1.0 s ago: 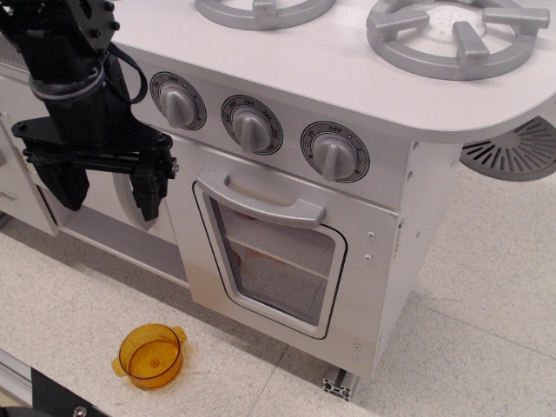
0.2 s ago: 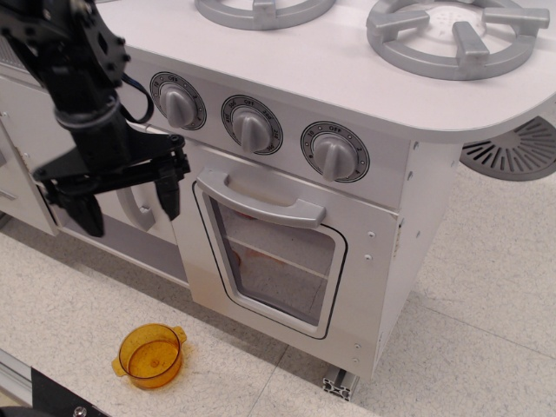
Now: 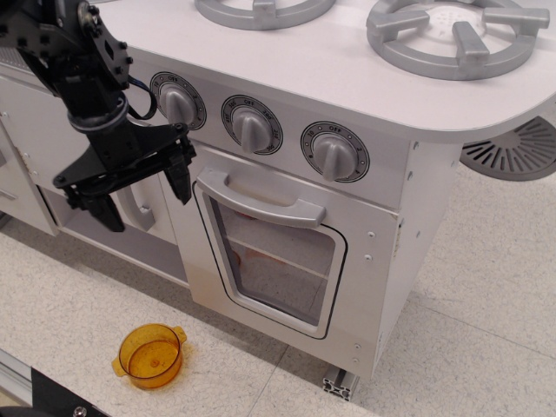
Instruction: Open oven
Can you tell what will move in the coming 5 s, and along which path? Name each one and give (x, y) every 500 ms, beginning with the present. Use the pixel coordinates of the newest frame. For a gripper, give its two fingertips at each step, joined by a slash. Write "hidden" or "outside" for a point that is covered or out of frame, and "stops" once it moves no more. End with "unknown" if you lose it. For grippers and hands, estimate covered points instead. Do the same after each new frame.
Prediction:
white oven door with window and gray handle: (273, 255) (273, 255) (273, 255) (273, 255) (262, 272) (262, 272) (262, 272) (261, 274) (260, 278) (256, 315) (268, 354)
black robot gripper: (119, 231)/(185, 203) (156, 228)/(205, 185) (189, 239)/(235, 194) (202, 239)/(249, 195) (167, 258)/(221, 216) (97, 243)/(164, 211) (99, 184)/(165, 172) (108, 172)/(172, 168) (105, 179)/(170, 178) (82, 219)/(151, 227) (124, 290)/(195, 275)

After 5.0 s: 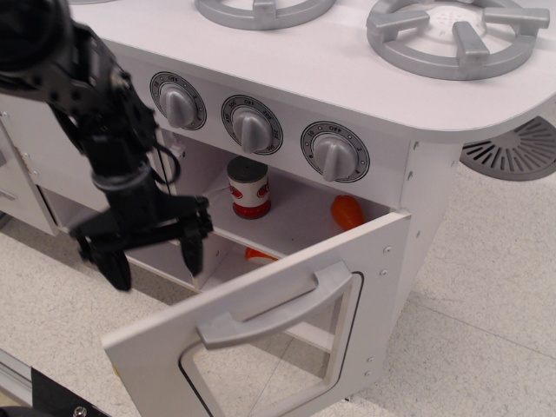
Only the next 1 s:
white oven door with window and gray handle: (268, 354) (288, 377) (308, 397)
black robot gripper: (124, 290)/(195, 275) (164, 338)/(236, 309) (175, 390)/(254, 357)

